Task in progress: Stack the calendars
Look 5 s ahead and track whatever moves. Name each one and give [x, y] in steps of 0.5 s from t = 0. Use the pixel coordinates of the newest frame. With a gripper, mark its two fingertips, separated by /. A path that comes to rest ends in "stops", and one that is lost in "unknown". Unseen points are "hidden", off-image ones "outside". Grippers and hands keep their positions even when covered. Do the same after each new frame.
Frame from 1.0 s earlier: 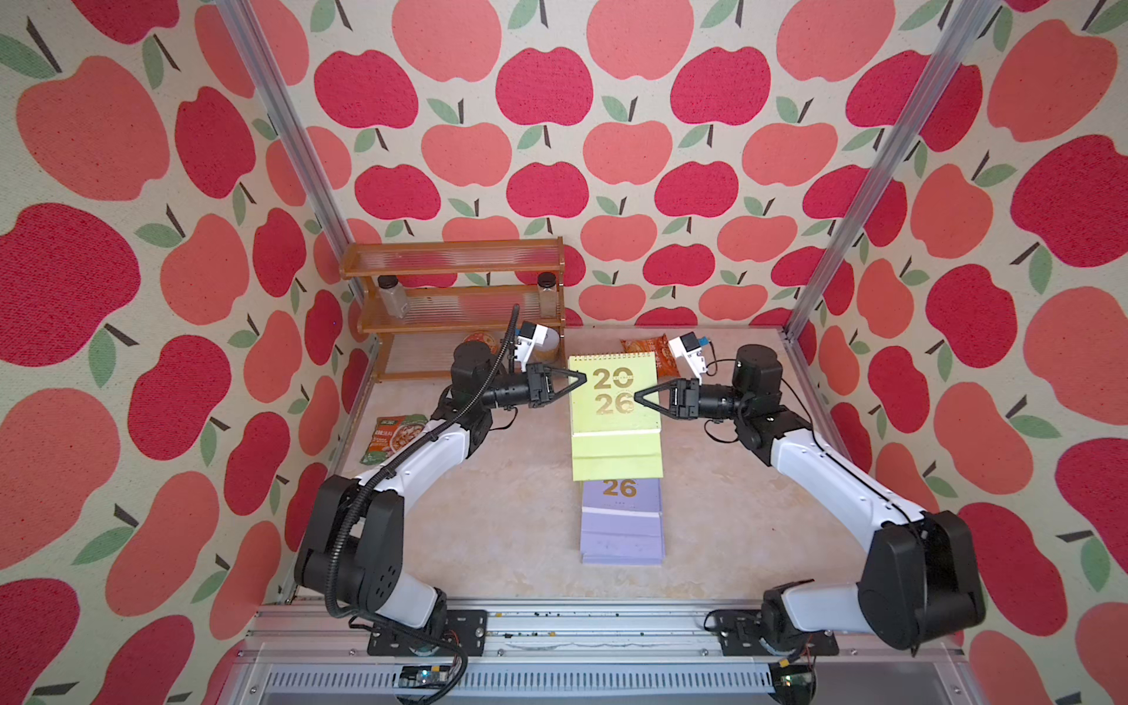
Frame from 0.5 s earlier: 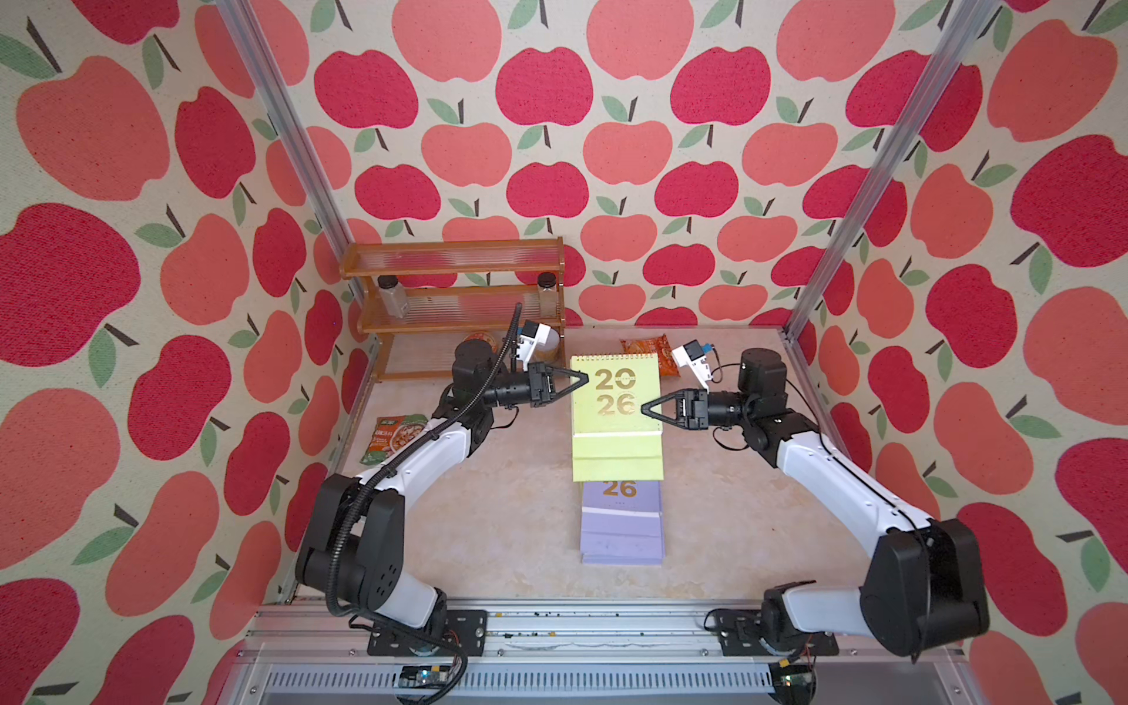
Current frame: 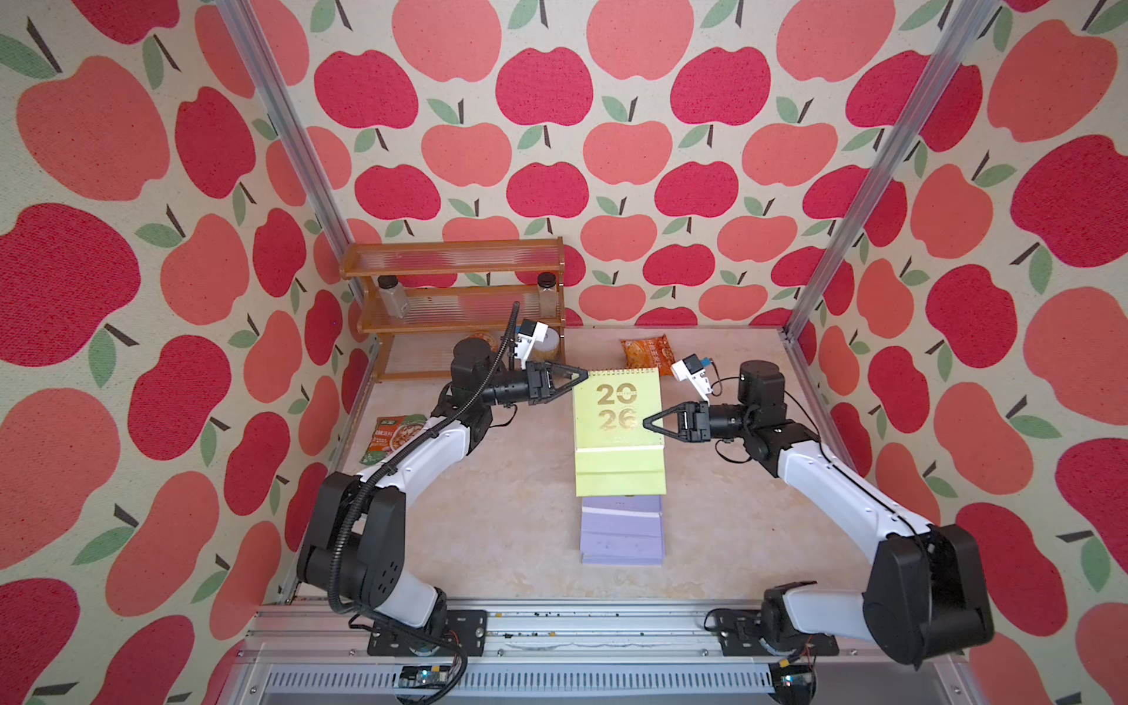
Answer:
yellow-green 2026 desk calendar: [619, 432] [624, 472] [624, 478] [622, 483] [620, 487] stops
robot's left gripper: [581, 380]/[585, 375] [565, 378]/[571, 371] [565, 381]/[571, 373] [565, 380]/[571, 373] [565, 380]/[571, 373] [565, 382]/[571, 375] [565, 382]/[571, 375] [559, 383]/[569, 372] [489, 359]/[520, 350] [429, 408]/[474, 397] [420, 436]/[463, 431]
robot's right gripper: [645, 423]/[644, 423] [647, 463]/[648, 464] [646, 468]/[647, 470] [646, 475]/[648, 477] [640, 479]/[641, 481] [641, 481]/[642, 483] [642, 483]/[648, 488] [652, 473]/[669, 480] [693, 434]/[734, 439] [722, 424]/[767, 427] [730, 420]/[776, 423]

